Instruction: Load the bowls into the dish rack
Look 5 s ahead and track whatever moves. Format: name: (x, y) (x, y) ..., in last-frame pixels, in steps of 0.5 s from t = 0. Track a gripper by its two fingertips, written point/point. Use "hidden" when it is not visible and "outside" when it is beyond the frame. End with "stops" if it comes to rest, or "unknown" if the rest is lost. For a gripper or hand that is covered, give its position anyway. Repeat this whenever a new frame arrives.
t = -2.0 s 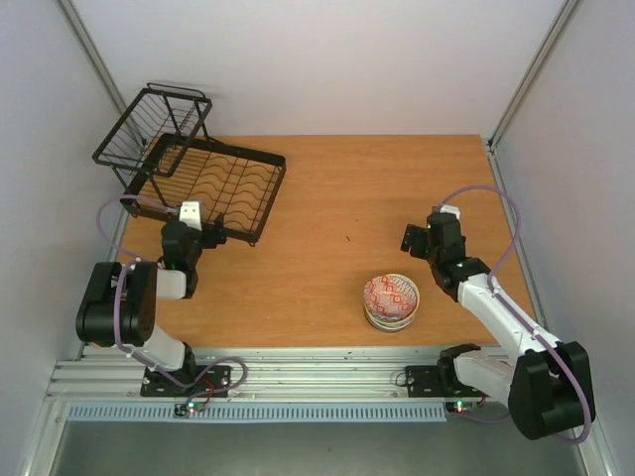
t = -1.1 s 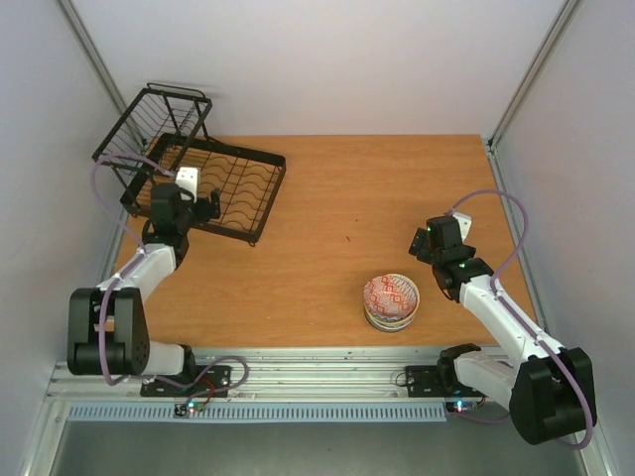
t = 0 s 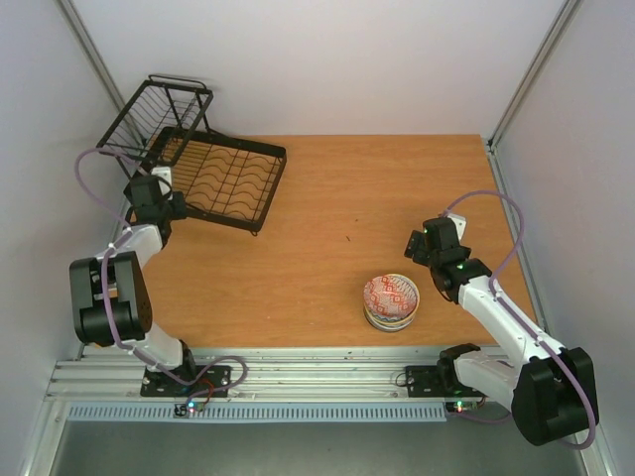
black wire dish rack: (193, 160) (193, 160) (193, 160) (193, 160) (193, 160) (214, 169) (247, 187) (259, 198) (260, 206) (265, 215) (272, 224)
left gripper: (182, 199)/(182, 215) (210, 203)/(205, 221) (238, 206)/(229, 227) (252, 201)/(243, 216) (264, 213)/(254, 228) (289, 229)/(281, 239) (325, 248)/(319, 256) (335, 260)/(329, 268) (332, 272)/(326, 280) (336, 285)/(329, 293) (337, 278)/(328, 287)

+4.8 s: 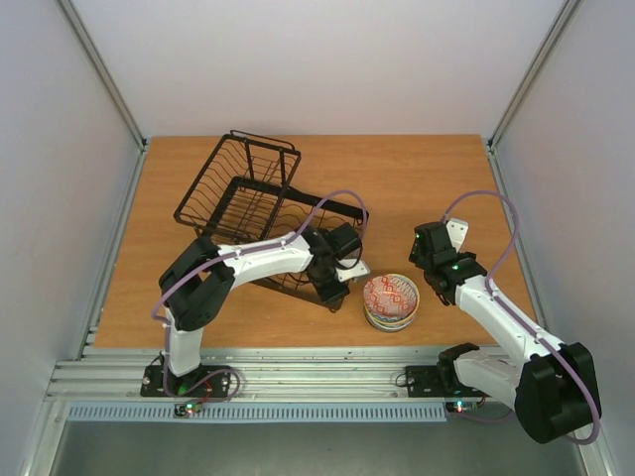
red-patterned bowl with blue zigzag exterior: (390, 297) (390, 297) (390, 297) (390, 297) (390, 297) (390, 297) (391, 297) (385, 302) (382, 299) (378, 280) (376, 264)
left gripper: (340, 297)/(333, 304) (330, 239)/(317, 252) (329, 237)/(307, 251) (339, 247)/(314, 256) (361, 277)/(339, 277) (365, 296)/(350, 296) (369, 296)/(359, 297) (369, 290)/(363, 291) (368, 283)/(363, 285) (362, 268)/(358, 270) (362, 258)/(359, 261)
right gripper: (418, 237)/(411, 260) (419, 219)/(411, 242) (424, 248)/(416, 272) (392, 272)/(388, 293) (400, 281)/(395, 300) (405, 282)/(400, 301) (406, 283)/(401, 302) (406, 284)/(401, 303) (405, 284)/(400, 304) (408, 280)/(410, 306) (393, 273)/(408, 309)

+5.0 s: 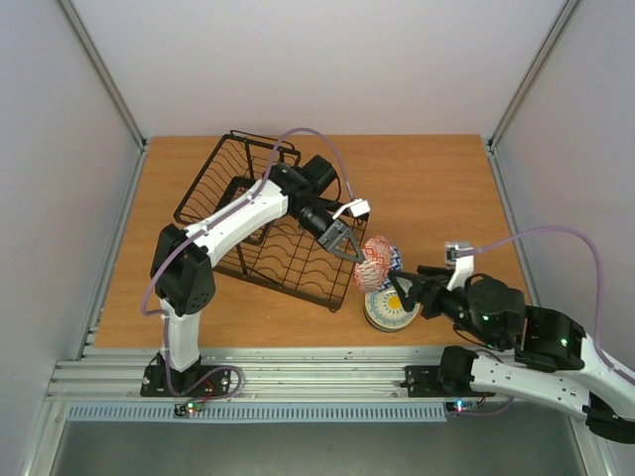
red-patterned bowl with blue zigzag exterior: (377, 265) (375, 267) (376, 267) (382, 267) (388, 267) (392, 268) (388, 268) (371, 266) (362, 256) (355, 246) (359, 250)
left gripper: (363, 259)/(360, 262) (361, 262)/(358, 265) (363, 262)/(360, 265) (363, 263)/(360, 266) (363, 264)/(360, 267) (363, 265)/(360, 268) (360, 265)/(357, 268) (356, 257)/(353, 260) (352, 247)/(349, 251) (348, 238)/(345, 242) (354, 246)/(351, 250)
right gripper: (390, 273)/(406, 309) (369, 271)/(387, 306) (386, 269)/(403, 306) (396, 269)/(406, 306) (406, 270)/(410, 306) (413, 271)/(413, 305) (410, 270)/(409, 304) (394, 268)/(390, 300) (380, 272)/(386, 304) (368, 276)/(384, 309) (364, 274)/(381, 308)

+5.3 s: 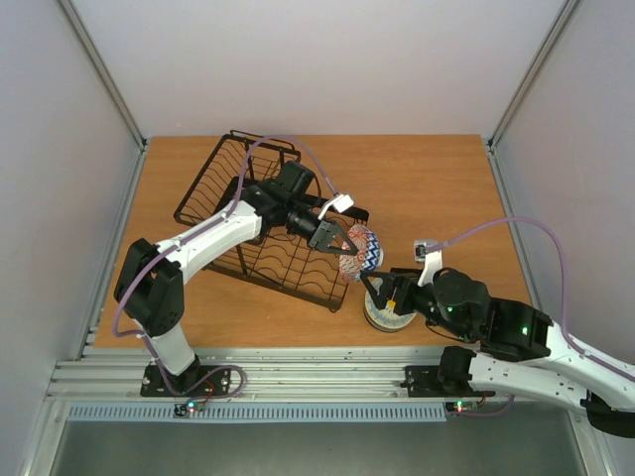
red-patterned bowl with blue zigzag exterior: (361, 253) (364, 256) (366, 260) (385, 245) (405, 229) hidden (351, 225) (344, 227) (346, 222) (342, 222) (338, 225)
left gripper: (357, 250)/(354, 254) (360, 254)/(357, 257) (362, 258)/(359, 261) (358, 248)/(360, 259) (352, 238)/(354, 256) (330, 223)/(311, 237) (304, 200)/(286, 221) (293, 192)/(278, 215) stops
right gripper: (361, 273)/(379, 307) (358, 271)/(376, 305) (354, 270)/(373, 303) (372, 258)/(385, 277) (385, 243)/(393, 249) (358, 234)/(366, 242) (342, 234)/(349, 240) (333, 233)/(340, 239) (335, 229)/(342, 234) (331, 229)/(338, 234) (327, 234)/(333, 239)

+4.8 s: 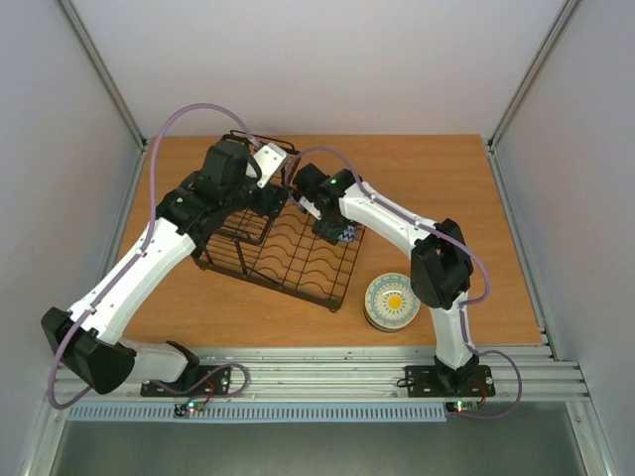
left gripper: (291, 192)/(276, 215) (290, 192)/(275, 215) (289, 192)/(274, 215) (288, 192)/(274, 215) (289, 192)/(274, 215) (291, 192)/(276, 215) (308, 205)/(291, 225) (327, 221)/(310, 238) (355, 258)/(335, 271) (378, 288)/(357, 297) (382, 289)/(361, 297)
right gripper: (327, 233)/(334, 238) (325, 236)/(332, 241) (324, 234)/(331, 239) (320, 237)/(331, 245) (324, 225)/(341, 234) (330, 217)/(347, 232) (382, 242)/(389, 266) (398, 266)/(410, 293) (378, 280)/(386, 302) (460, 282)/(458, 317) (448, 278)/(446, 313)

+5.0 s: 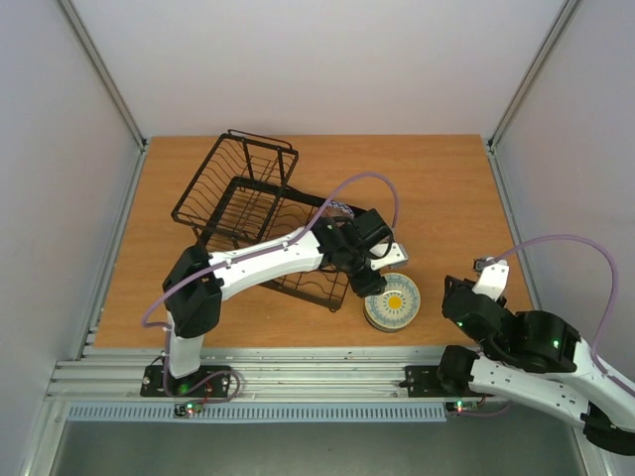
teal-patterned bowl with yellow centre: (392, 300) (392, 300) (393, 302) (392, 304) (385, 292) (376, 268) (374, 263) (370, 257) (369, 254) (369, 253) hidden
left gripper: (382, 289)/(361, 297) (377, 284)/(361, 293) (372, 286)/(366, 290) (379, 282)/(375, 285) (372, 271)/(369, 274) (361, 251)/(358, 254) (358, 246)/(355, 249) (355, 242)/(352, 245) (353, 238)/(350, 242) (347, 232)/(341, 238) (333, 219)/(316, 232)
right gripper: (447, 278)/(446, 313) (446, 278)/(446, 315) (442, 278)/(443, 315) (435, 269)/(439, 305) (385, 268)/(397, 303) (380, 264)/(396, 303) (376, 267)/(394, 305) (373, 269)/(394, 306) (370, 268)/(391, 304) (366, 262)/(384, 293) (351, 249)/(361, 265)

